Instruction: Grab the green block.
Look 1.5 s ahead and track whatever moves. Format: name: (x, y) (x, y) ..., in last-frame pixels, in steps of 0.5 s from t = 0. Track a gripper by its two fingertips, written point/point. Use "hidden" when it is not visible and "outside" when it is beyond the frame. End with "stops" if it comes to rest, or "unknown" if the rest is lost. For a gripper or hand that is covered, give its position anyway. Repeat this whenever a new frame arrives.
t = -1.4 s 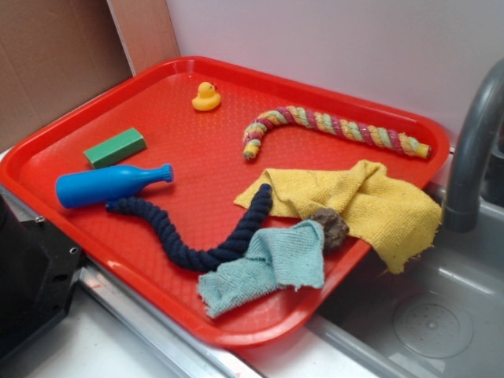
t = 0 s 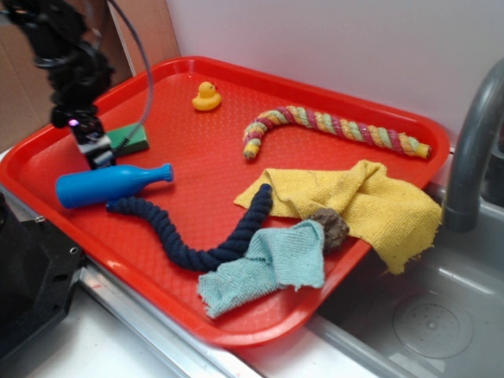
green block: (117, 144) (126, 142) (123, 143) (106, 61)
robot's right gripper: (88, 136)/(105, 164) (114, 136)/(131, 162) (119, 127)/(128, 149) (83, 34)/(106, 48)

